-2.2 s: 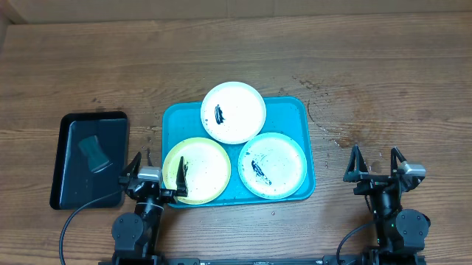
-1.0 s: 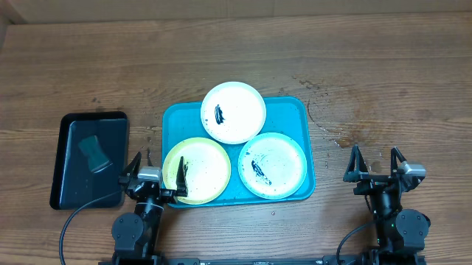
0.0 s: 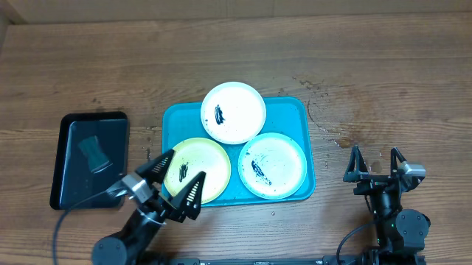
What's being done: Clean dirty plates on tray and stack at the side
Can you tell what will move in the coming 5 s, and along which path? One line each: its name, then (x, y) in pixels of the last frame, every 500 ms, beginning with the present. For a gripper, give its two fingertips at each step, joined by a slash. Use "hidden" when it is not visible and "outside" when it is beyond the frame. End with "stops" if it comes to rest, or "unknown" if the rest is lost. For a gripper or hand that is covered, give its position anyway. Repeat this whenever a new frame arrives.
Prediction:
robot's left gripper: (175, 151)/(204, 172) (79, 115)/(130, 102) (13, 143)/(53, 113) (52, 154)/(82, 131) (77, 171)/(107, 151) (89, 172)/(110, 160) (96, 165)/(96, 164) (78, 163)/(105, 149) (74, 150)/(95, 140) (74, 150)/(95, 140) (77, 141)/(86, 137)

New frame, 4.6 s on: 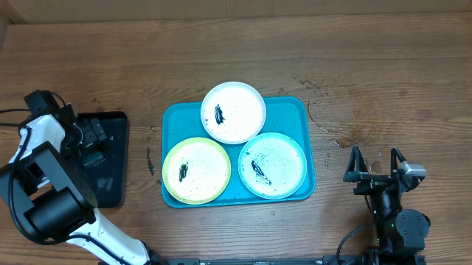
green sponge: (89, 149) (90, 151) (91, 152) (91, 151) (90, 150) (89, 148) (77, 125) (96, 145) (102, 142) (108, 140) (85, 135)
robot's left gripper: (69, 152)/(99, 137) (81, 139)/(81, 139) (74, 161)/(104, 144) (93, 159)/(94, 159) (75, 160)/(103, 143) (88, 151)/(89, 151) (79, 121)/(79, 120) (94, 143)/(95, 143) (101, 153)/(101, 153) (111, 140)/(111, 139) (91, 132)/(91, 132)

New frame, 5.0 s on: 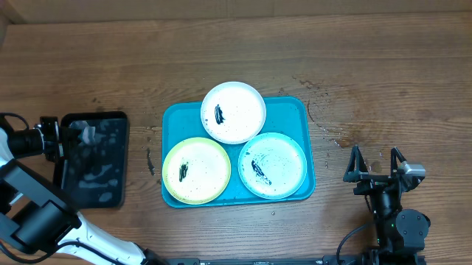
green sponge: (85, 135) (83, 144) (81, 140) (90, 145) (99, 151) (94, 149) (94, 124) (153, 138) (201, 165) (205, 174) (204, 175)
robot's left gripper: (91, 132)/(91, 132) (85, 143)/(85, 142) (84, 139)/(84, 139) (80, 135)/(80, 134) (99, 150)/(99, 150) (92, 149)/(92, 149) (86, 122)/(86, 121) (162, 140)/(162, 140) (214, 165)/(215, 165) (192, 176)/(222, 171) (140, 132)/(175, 111)

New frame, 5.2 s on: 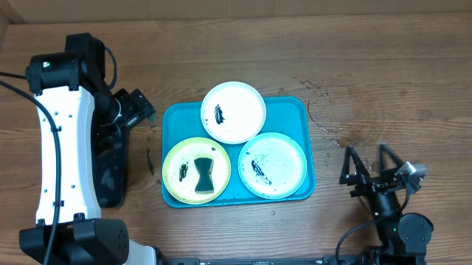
robot's left gripper: (120, 144)/(153, 118) (119, 143)/(152, 117) (120, 142)/(153, 116) (131, 149)/(163, 130) (132, 151)/(164, 132) (138, 149)/(169, 131) (153, 156)/(178, 144) (181, 165)/(199, 158) (191, 171)/(206, 166) (192, 178)/(206, 173) (196, 173)/(206, 170)
robot's right gripper: (347, 149)/(377, 146) (342, 160)/(362, 157) (276, 150)/(292, 148) (222, 146)/(239, 147) (219, 161)/(233, 160) (220, 167)/(231, 166) (228, 169)/(229, 169) stops

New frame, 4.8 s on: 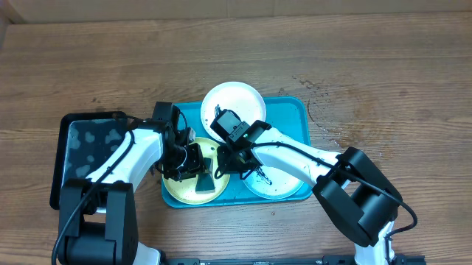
green sponge: (204, 175) (202, 176) (201, 170) (200, 162) (195, 169) (165, 146) (119, 149) (91, 154) (90, 159) stops
yellow plate: (196, 171) (196, 171) (196, 171) (195, 170) (195, 170) (193, 169) (199, 151) (198, 136) (192, 127) (188, 128) (186, 145)
robot's left gripper: (195, 175)/(205, 171) (198, 172)/(199, 171) (179, 168)/(179, 168) (187, 143)/(187, 143) (191, 164)/(191, 164) (155, 143)/(155, 143) (97, 127)/(97, 127) (74, 150)/(74, 150) stops
robot's right gripper: (228, 168)/(228, 168) (228, 168)/(228, 168) (227, 168)/(227, 168) (227, 168)/(228, 168) (227, 168)/(227, 168) (226, 166)/(226, 166) (229, 138)/(229, 138) (231, 125)/(231, 125) (221, 117)/(221, 117) (214, 121)/(214, 121) (206, 131)/(206, 131)

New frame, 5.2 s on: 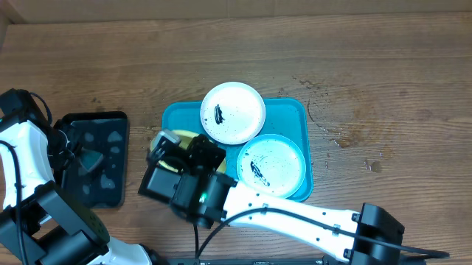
green sponge: (90, 160) (91, 159) (89, 157) (90, 148) (102, 156) (86, 140) (79, 137) (78, 138) (92, 129) (119, 119) (144, 113)
yellow plate: (188, 155) (285, 93) (331, 103) (349, 107) stops
white plate: (233, 113) (233, 113) (233, 113) (233, 113) (233, 113) (233, 113) (233, 113) (228, 114) (215, 133) (204, 148) (201, 150)
robot's left gripper: (75, 151)/(75, 151) (76, 150)/(76, 150) (74, 148)/(74, 148) (75, 137)/(75, 136) (92, 153)/(92, 153) (76, 136)/(77, 136) (65, 128)/(65, 128) (62, 130)/(62, 129) (68, 117)/(68, 117) (110, 114)/(110, 114) (172, 114)/(173, 113)
robot's right gripper: (210, 135)/(210, 135) (325, 97)/(325, 97) (381, 114)/(385, 117) (317, 109)/(328, 116) (250, 127)/(263, 129) (254, 115)/(270, 115) (257, 102)/(271, 103) (260, 111)/(260, 111) (232, 138)/(232, 138) (238, 143)/(238, 143) (233, 149)/(233, 149)

